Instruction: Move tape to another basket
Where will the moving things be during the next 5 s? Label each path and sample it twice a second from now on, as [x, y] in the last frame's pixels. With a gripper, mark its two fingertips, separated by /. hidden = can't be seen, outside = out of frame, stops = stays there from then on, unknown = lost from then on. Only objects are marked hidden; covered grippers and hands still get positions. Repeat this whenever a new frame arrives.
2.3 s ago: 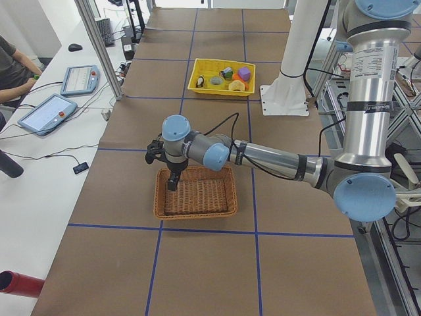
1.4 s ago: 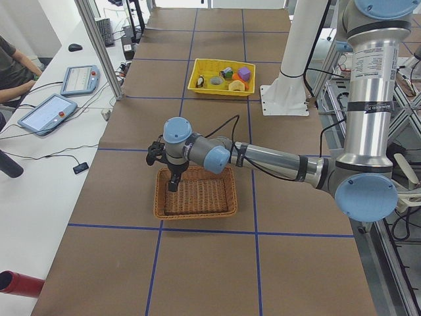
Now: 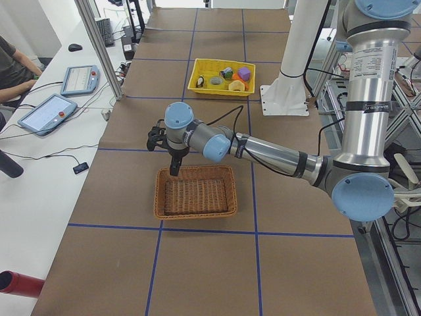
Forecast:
robot's left gripper: [176, 173]/[181, 154] [179, 175]/[183, 155] [184, 177]/[187, 157] [184, 177]/[187, 157] [185, 177]/[188, 157] [184, 179]/[187, 159] stops
robot's right gripper: [205, 10]/[203, 6] [206, 12]/[204, 8] [207, 13]/[205, 10] [210, 17]/[207, 16] [215, 37]/[209, 35] [214, 56]/[207, 53] [214, 69]/[208, 65] [212, 75]/[207, 72] [212, 77]/[207, 74] [214, 79]/[209, 76] [215, 81]/[211, 78]

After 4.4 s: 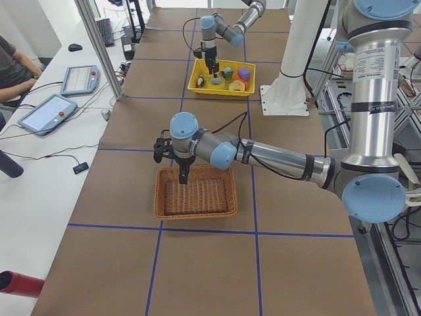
yellow tape roll: [216, 82] [217, 82] [219, 81] [213, 74] [208, 68] [208, 63] [211, 61] [215, 62] [218, 60] [220, 58] [222, 55]
robot's left gripper: [184, 181]/[187, 161] [184, 181]/[187, 161] [184, 181]/[187, 161] [184, 179]/[187, 159] [180, 147]/[181, 127] [183, 119]/[182, 100] [187, 108]/[189, 89] [191, 94]/[191, 75] [204, 79]/[198, 62] [212, 66]/[205, 50] [214, 62]/[206, 47]
robot's right gripper: [213, 78]/[209, 75] [215, 81]/[211, 78] [213, 80]/[212, 79] [207, 72]/[206, 71] [204, 69]/[203, 68] [205, 64]/[204, 65] [210, 66]/[211, 67] [214, 67]/[214, 69] [212, 63]/[212, 66] [218, 63]/[218, 66] [221, 63]/[222, 66]

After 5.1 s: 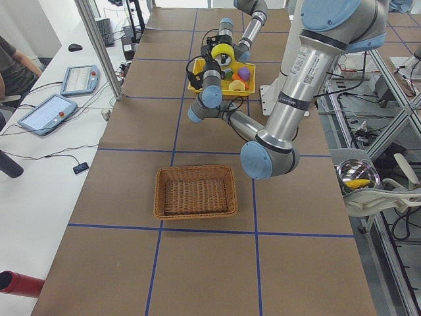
yellow tape roll: [222, 55] [223, 55] [224, 56] [224, 57] [225, 56] [225, 54] [211, 66] [194, 86] [180, 116] [181, 147] [181, 177]
robot's left gripper: [215, 62]/[207, 46] [219, 60]/[211, 44] [221, 59]/[213, 44] [222, 56]/[215, 44] [220, 51]/[218, 47] [221, 49]/[219, 45] [208, 60]/[206, 56] [196, 81]/[196, 77] [179, 106]/[179, 101] [179, 143]/[179, 138] [179, 169]/[179, 164]
robot's right gripper: [221, 62]/[221, 66] [220, 63]/[220, 66] [221, 64]/[222, 68] [222, 65]/[222, 69] [221, 61]/[223, 71] [222, 57]/[224, 71] [216, 58]/[215, 70] [201, 56]/[198, 62] [193, 41]/[190, 44] [190, 32]/[187, 33] [186, 28]/[184, 27]

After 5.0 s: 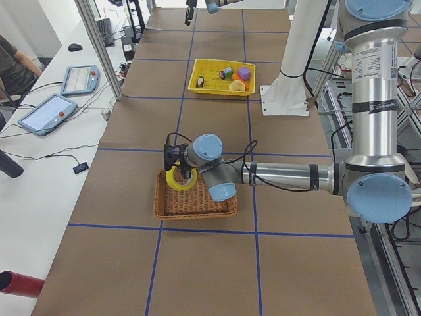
yellow tape roll: [181, 177] [186, 180] [190, 182] [194, 185] [195, 187] [196, 189] stops
robot's left gripper: [179, 168]/[179, 163] [182, 176]/[182, 171] [191, 177]/[190, 173] [194, 182]/[193, 178] [194, 185]/[193, 182] [195, 186]/[195, 182] [197, 190]/[196, 181] [196, 189]/[195, 179] [191, 182]/[190, 172] [184, 191]/[187, 172] [178, 202]/[184, 182]
robot's right gripper: [186, 28]/[184, 27] [188, 26]/[185, 22] [194, 24]/[189, 19] [196, 25]/[191, 20] [196, 24]/[191, 19] [196, 24]/[191, 19] [196, 24]/[191, 19] [196, 23]/[191, 18] [196, 23]/[191, 18] [194, 16]/[190, 11] [195, 6]/[192, 1]

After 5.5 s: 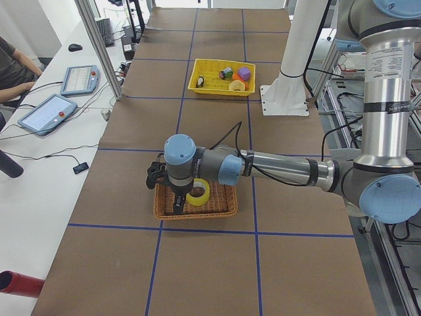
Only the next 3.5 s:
robot's left gripper: [180, 211]/[185, 189] [180, 214]/[184, 191] [176, 211]/[180, 188] [173, 207]/[178, 185] stops
robot's right gripper: [198, 6]/[194, 0] [198, 6]/[196, 1] [196, 7]/[195, 1] [197, 9]/[195, 3] [198, 11]/[195, 5] stops

